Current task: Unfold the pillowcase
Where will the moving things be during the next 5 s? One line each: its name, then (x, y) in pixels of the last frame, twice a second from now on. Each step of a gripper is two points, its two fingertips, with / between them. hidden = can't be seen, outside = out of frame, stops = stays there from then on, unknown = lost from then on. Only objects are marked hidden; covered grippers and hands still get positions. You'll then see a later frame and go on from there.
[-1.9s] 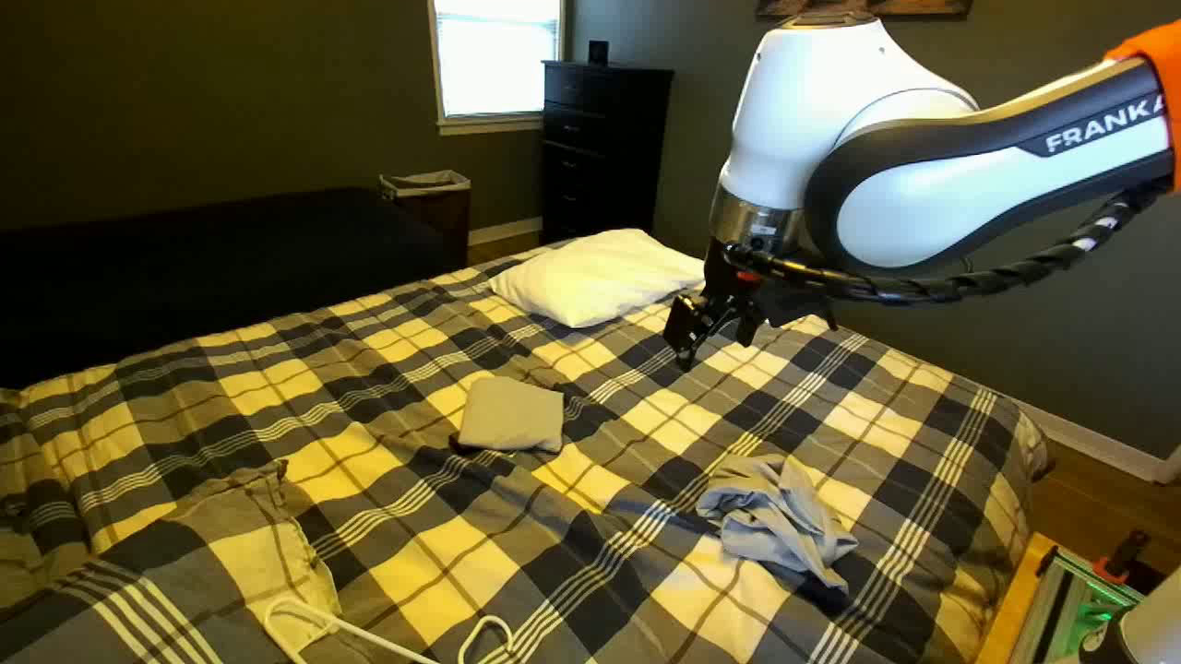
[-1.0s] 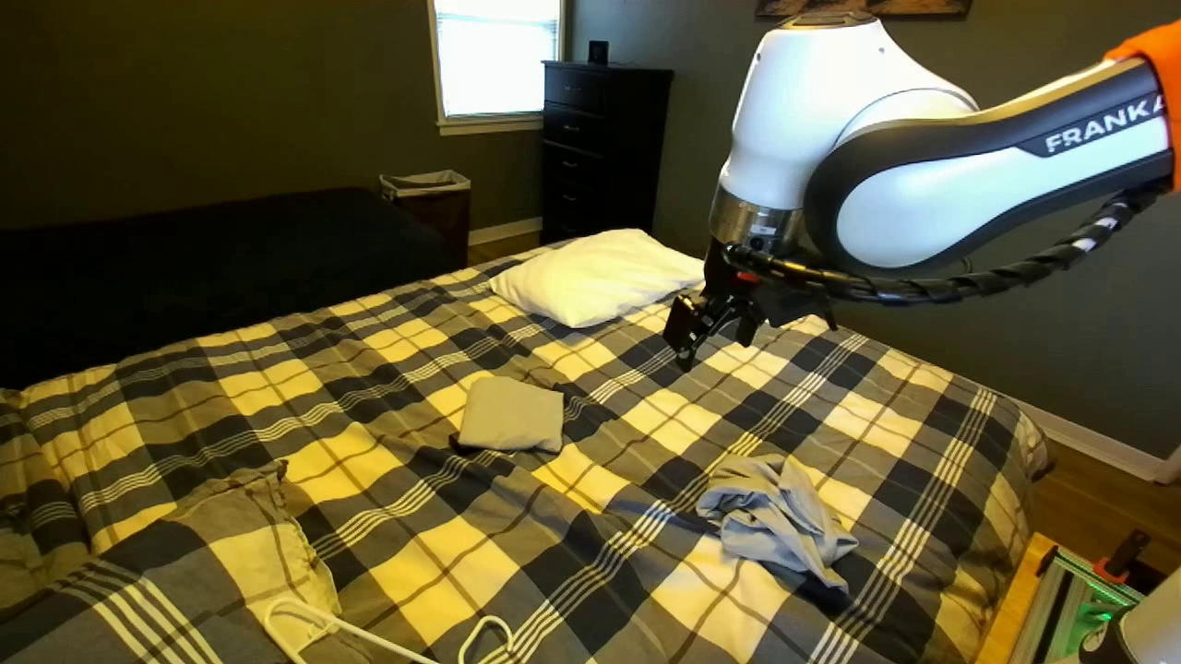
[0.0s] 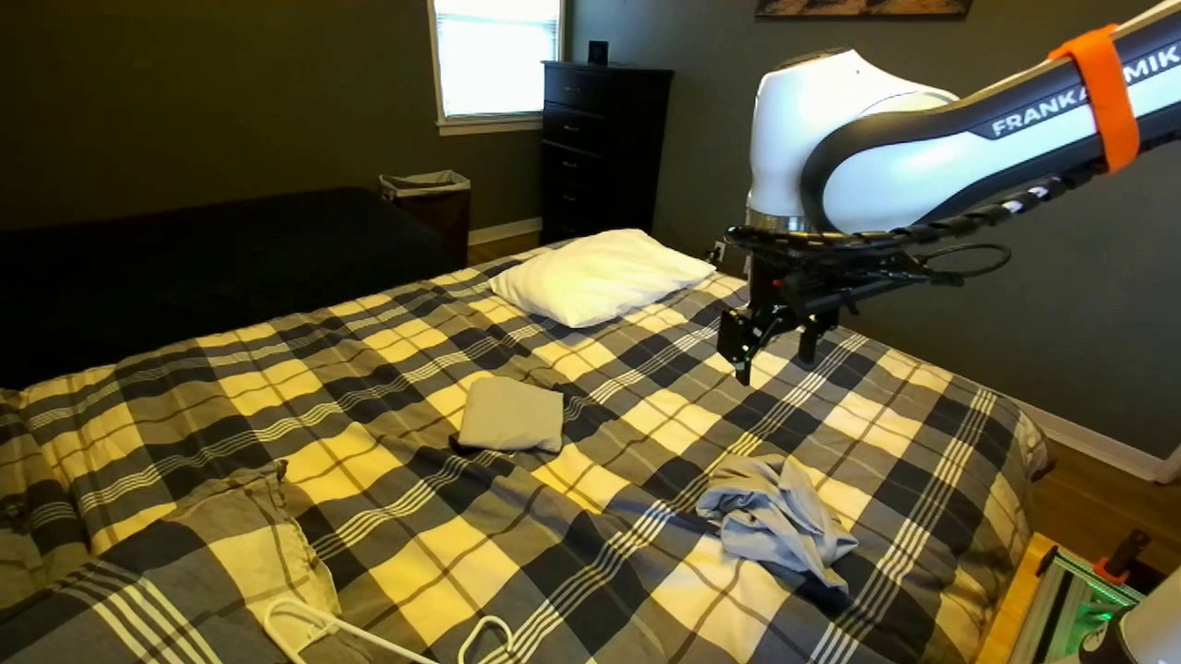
gripper: (803, 360)/(746, 380) (820, 388)/(762, 404) (836, 401)/(777, 413) (894, 452)/(831, 460) (888, 469)/(828, 477) (844, 468)/(789, 472) (822, 473)/(772, 474) (805, 489)/(786, 489) (786, 487)/(785, 487) (739, 455)/(738, 455) (696, 442)/(695, 442)

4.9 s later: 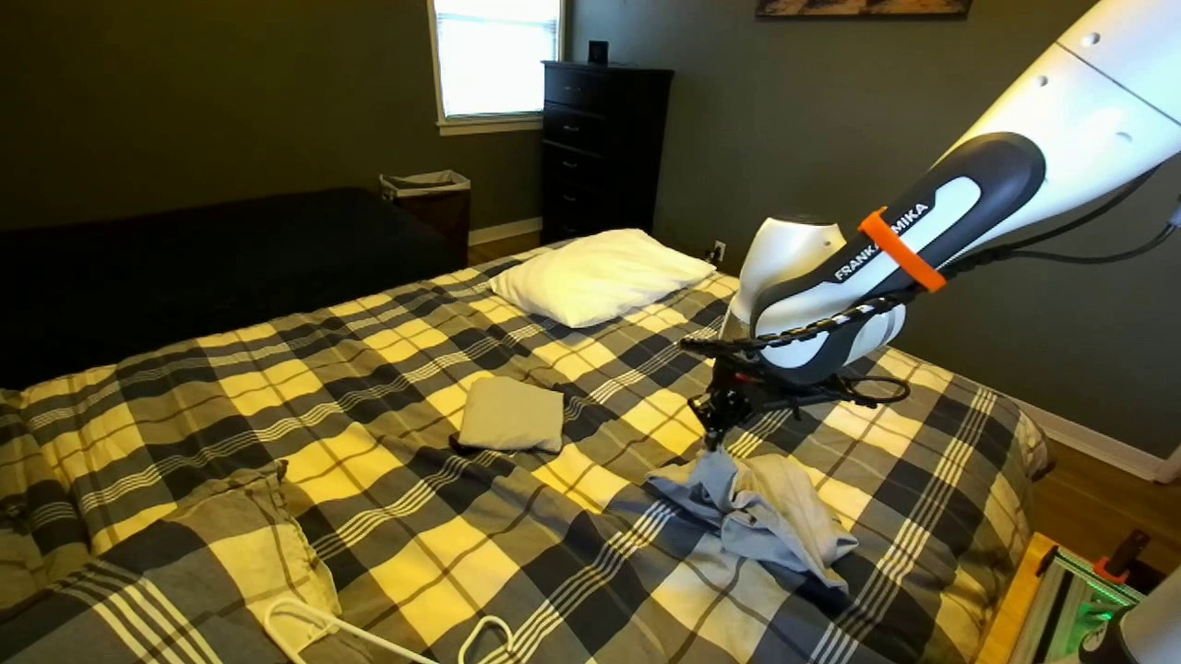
gripper: (711, 446)/(710, 446) (633, 431)/(623, 434) (713, 402)/(681, 416) (749, 398)/(707, 419) (749, 398)/(707, 419) (760, 410)/(724, 437) (799, 455)/(782, 494) (841, 489)/(840, 537) (847, 494)/(848, 542) (876, 523)/(881, 572) (873, 551)/(878, 596)

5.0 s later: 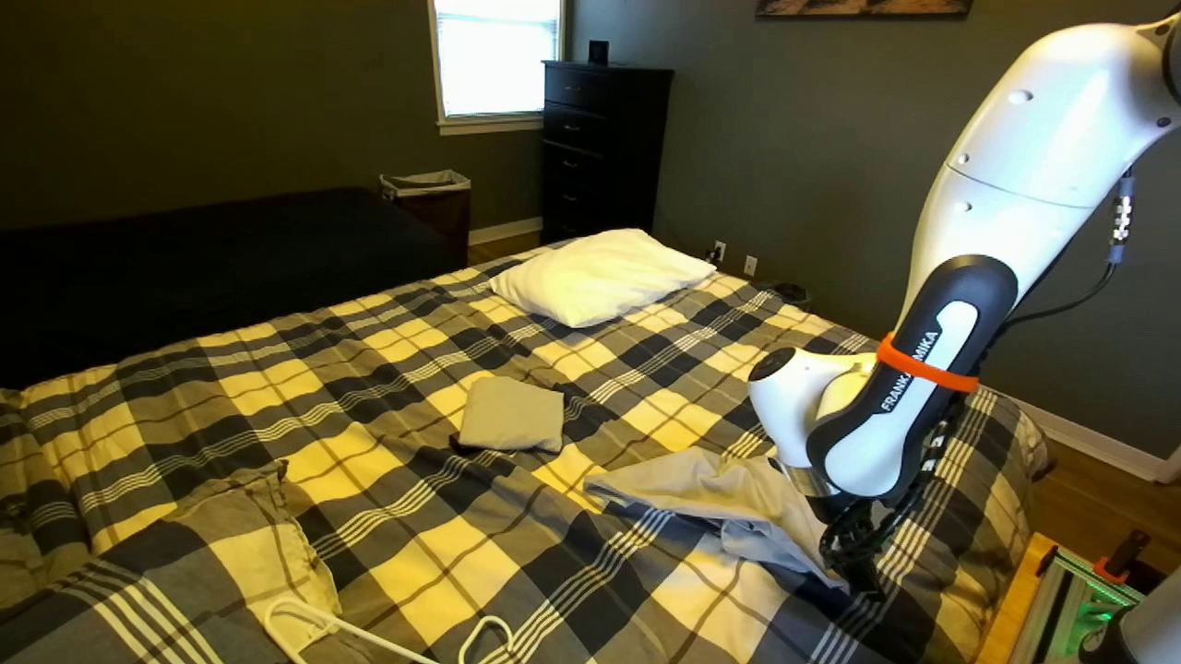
grey pillowcase: (742, 505) (742, 505) (742, 505) (742, 505) (742, 501) (741, 490) (739, 479) (731, 468) (716, 454) (714, 467) (714, 469)
gripper: (873, 551)/(878, 596) (851, 561)/(850, 598) (838, 573)/(836, 591) (832, 579)/(832, 579) (806, 488)/(806, 488) (786, 435)/(786, 435) (748, 369)/(748, 369) (734, 347)/(734, 347) (716, 308)/(715, 308) (721, 314)/(698, 315) (734, 366)/(696, 377)

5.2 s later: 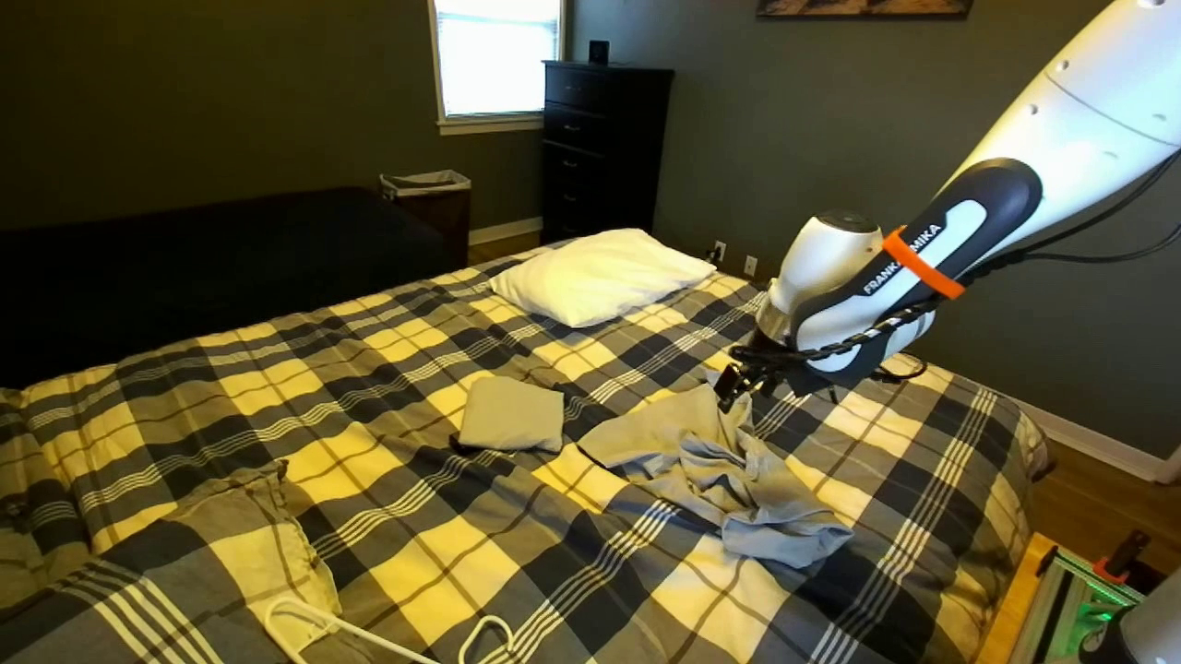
gripper: (762, 396)/(725, 410) (805, 402)/(766, 420) (811, 417)/(762, 423) (782, 445)/(735, 450) (733, 427)/(705, 431) (703, 423)/(690, 425) (692, 429)/(676, 432) (682, 439)/(681, 439) (684, 446)/(683, 446) (709, 499)/(708, 500) (730, 518)/(730, 519)

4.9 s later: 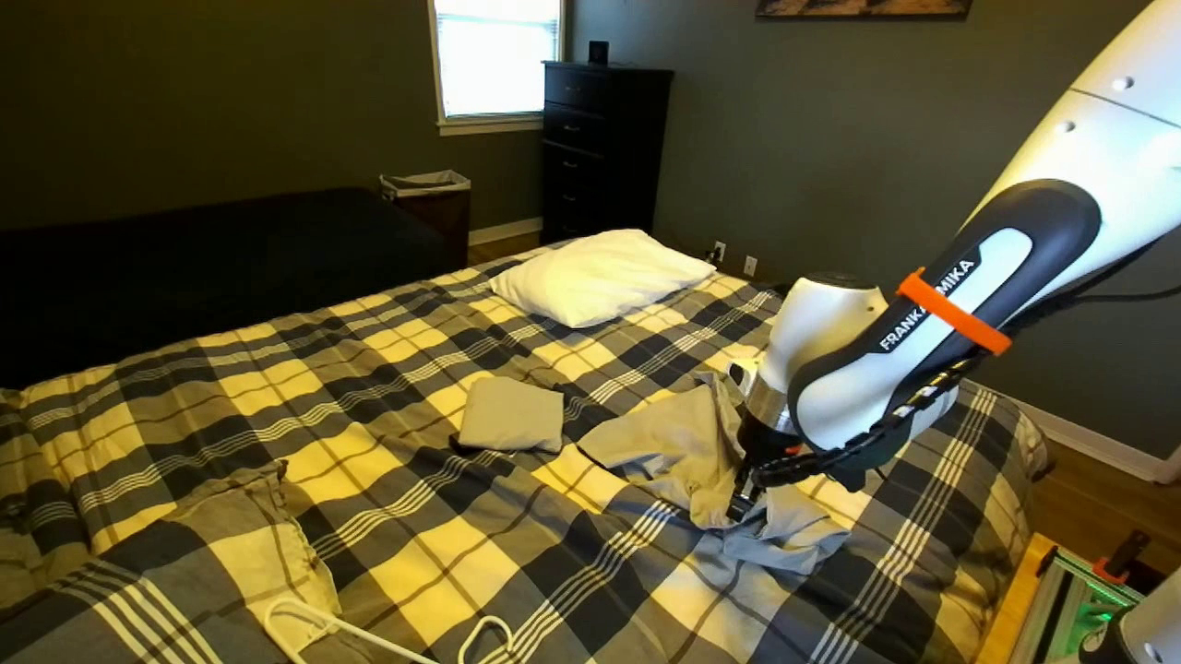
grey pillowcase: (718, 474) (716, 480) (716, 487) (717, 501) stops
gripper: (734, 516)/(734, 517) (722, 561)/(722, 563) (726, 619)/(727, 620) (735, 617)/(743, 640) (741, 494)/(734, 531) (772, 456)/(747, 488) (815, 470)/(783, 500) (784, 488)/(751, 511) (759, 472)/(716, 481) (772, 480)/(726, 489) (767, 496)/(726, 503)

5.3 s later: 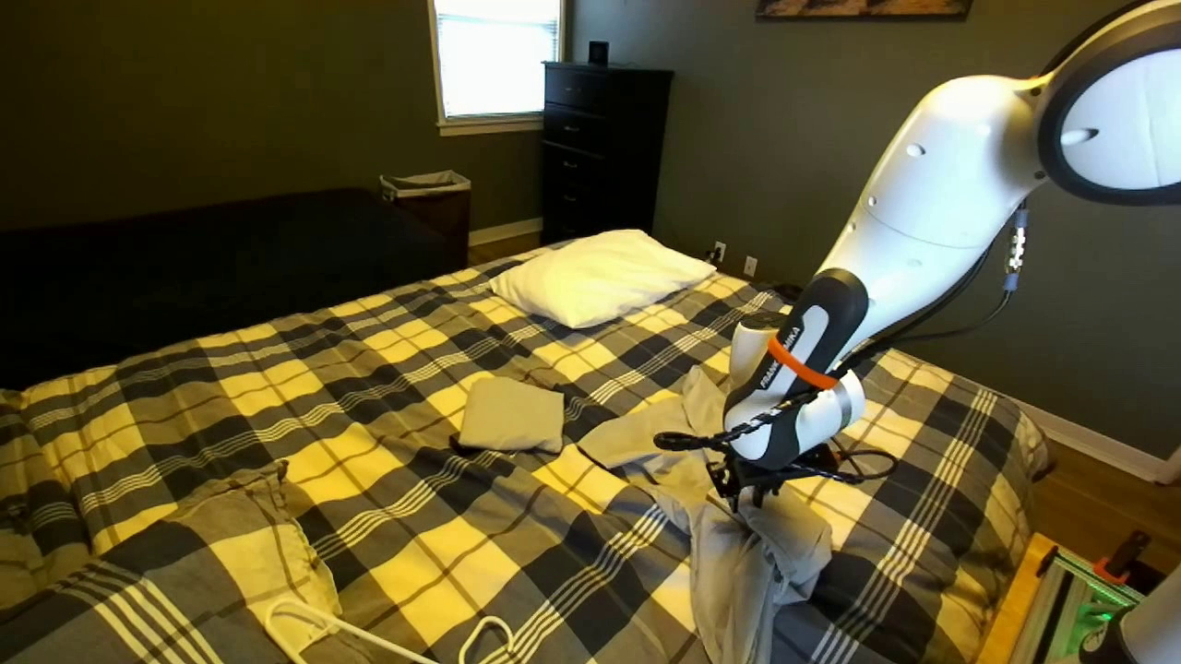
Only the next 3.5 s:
grey pillowcase: (718, 505) (722, 503) (726, 501) (732, 498) (736, 496) (781, 491) (790, 500) (790, 500)
gripper: (756, 505)/(732, 509) (784, 501)/(784, 501) (838, 481)/(837, 481) (858, 455)/(858, 455) (868, 449)/(867, 449) (943, 436)/(941, 436) (946, 426)/(915, 424) (887, 428)/(837, 432)

